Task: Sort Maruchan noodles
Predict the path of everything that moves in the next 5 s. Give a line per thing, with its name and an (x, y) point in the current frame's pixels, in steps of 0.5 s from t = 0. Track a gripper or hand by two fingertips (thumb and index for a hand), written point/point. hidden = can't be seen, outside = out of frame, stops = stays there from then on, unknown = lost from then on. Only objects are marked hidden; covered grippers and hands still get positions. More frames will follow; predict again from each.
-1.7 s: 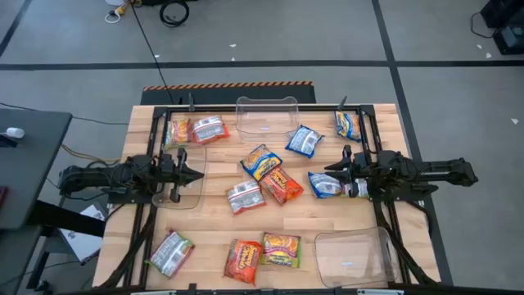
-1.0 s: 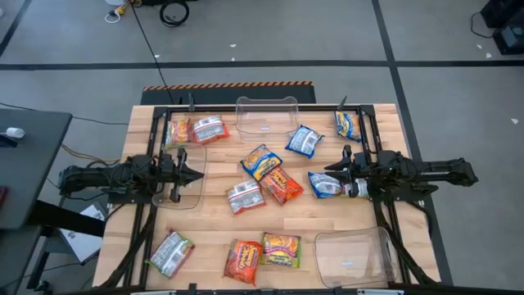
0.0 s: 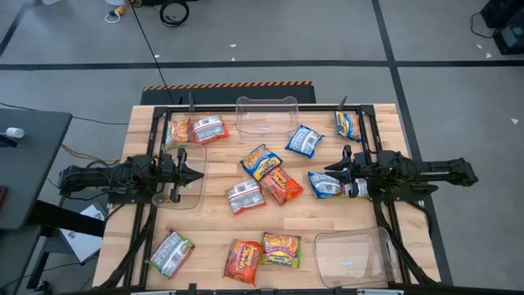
robot's left gripper: (204, 175)/(204, 176) (210, 167)/(210, 167) (242, 166)/(242, 167) (273, 168)/(273, 168) (273, 163)/(276, 169) (257, 174)/(263, 175) (268, 167)/(274, 169) (294, 177)/(299, 179) (289, 177)/(294, 179) (252, 187)/(258, 189) (250, 209)/(256, 205)

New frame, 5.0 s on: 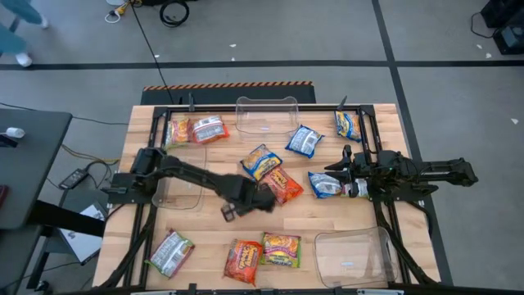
red noodle packet: hidden hidden (246, 197) (246, 196) (246, 196) (245, 193) (239, 185) (215, 172) (191, 158) (184, 151) (188, 148)
black-gloved human hand: outside outside (38, 17)/(34, 22) (89, 20)/(87, 26) outside (255, 35)/(253, 43) (377, 31)/(373, 43) (429, 49)/(426, 59) (481, 67)/(478, 75) outside outside
robot's left gripper: (250, 209)/(256, 205) (255, 205)/(262, 204) (248, 203)/(252, 209) (247, 205)/(247, 213) (251, 201)/(252, 213) (250, 198)/(250, 207) (243, 194)/(243, 194) (212, 183)/(212, 183) (181, 165)/(181, 165) (189, 165)/(189, 165) (193, 150)/(193, 150)

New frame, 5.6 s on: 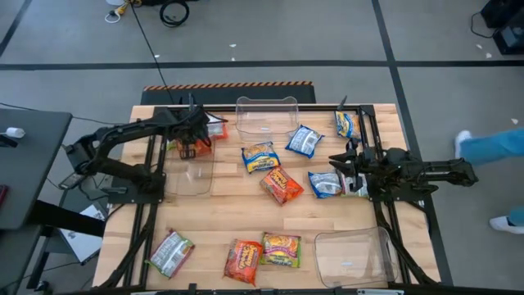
red noodle packet: (282, 186) (282, 186) (282, 186) (282, 186) (283, 186) (283, 186) (279, 188) (272, 202) (266, 215) (264, 219) (264, 221)
robot's left gripper: (192, 136)/(192, 136) (192, 132)/(193, 134) (193, 124)/(194, 130) (190, 120)/(192, 126) (183, 138)/(187, 144) (191, 154)/(194, 160) (207, 180)/(209, 186) (231, 206)/(232, 213) (228, 185)/(232, 193) (250, 193)/(255, 201) (255, 201)/(259, 209)
robot's right gripper: (329, 160)/(329, 155) (328, 144)/(329, 141) (298, 144)/(300, 140) (275, 163)/(277, 159) (276, 194)/(279, 186) (276, 197)/(282, 189) (294, 203)/(302, 196) (281, 182)/(288, 175) (268, 203)/(273, 194) (288, 204)/(293, 195) (282, 208)/(287, 199)

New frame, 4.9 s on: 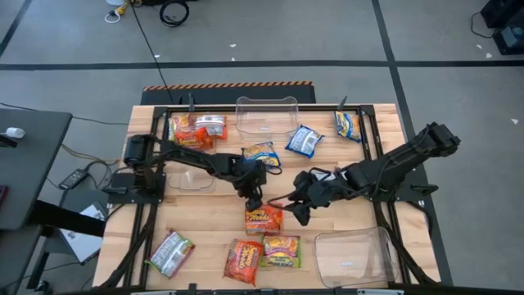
red noodle packet: (264, 219) (264, 229) (264, 229) (264, 229) (265, 231) (263, 211) (230, 173) (204, 149) (198, 144) stops
green and yellow noodle packet: (281, 252) (283, 257) (283, 257) (283, 257) (285, 261) stops
robot's left gripper: (256, 199)/(260, 207) (256, 215)/(258, 221) (252, 208)/(252, 208) (254, 212)/(257, 220) (255, 221)/(258, 230) (260, 211)/(260, 211) (222, 166)/(222, 167) (182, 142)/(183, 143) (189, 140)/(189, 141) (189, 142)/(189, 143) (185, 141)/(186, 146)
robot's right gripper: (284, 208)/(289, 199) (280, 205)/(285, 197) (282, 206)/(285, 198) (282, 208)/(286, 200) (285, 209)/(288, 201) (289, 206)/(293, 198) (283, 198)/(287, 189) (269, 168)/(274, 160) (268, 155)/(274, 147) stops

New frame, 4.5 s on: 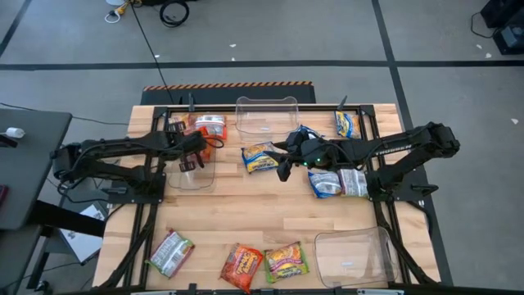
robot's left gripper: (189, 142)/(189, 143) (185, 141)/(186, 146) (182, 145)/(188, 151) (190, 163)/(195, 164) (197, 161)/(198, 161) (199, 154)/(201, 154) (202, 155)/(209, 158) (227, 183)/(227, 189) (235, 260)/(231, 268) (257, 272)/(250, 281) (260, 274)/(247, 279)
robot's right gripper: (268, 153)/(273, 145) (267, 154)/(272, 145) (267, 154)/(272, 146) (266, 160)/(270, 151) (266, 164)/(269, 154) (269, 166)/(272, 156) (286, 162)/(288, 151) (278, 199)/(276, 187) (281, 250)/(281, 237) (304, 264)/(305, 251) (304, 263)/(306, 250)

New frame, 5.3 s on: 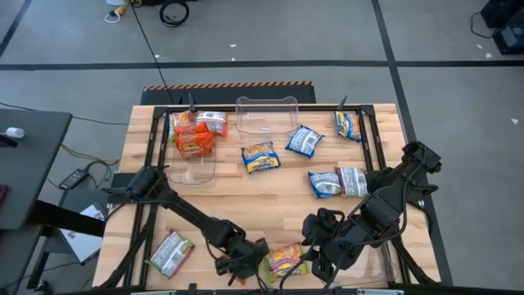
red noodle packet: (241, 261) (238, 244) (235, 240) (231, 239) (219, 218) (201, 171) (191, 152) (191, 152) (194, 152) stops
robot's left gripper: (257, 262)/(245, 267) (251, 217)/(245, 228) (246, 222)/(239, 230) (233, 229)/(232, 230) (220, 210)/(220, 210) (190, 170)/(190, 170) (181, 150)/(181, 150) (195, 144)/(195, 144) (197, 144)/(197, 144) (192, 148)/(192, 148) (199, 128)/(200, 135)
robot's right gripper: (301, 258)/(303, 245) (292, 245)/(295, 232) (290, 245)/(293, 233) (286, 236)/(288, 223) (290, 179)/(289, 165) (300, 137)/(300, 124) (297, 138)/(298, 127) (294, 136)/(297, 125) (294, 134)/(297, 123) (294, 134)/(297, 124) (295, 130)/(299, 119)

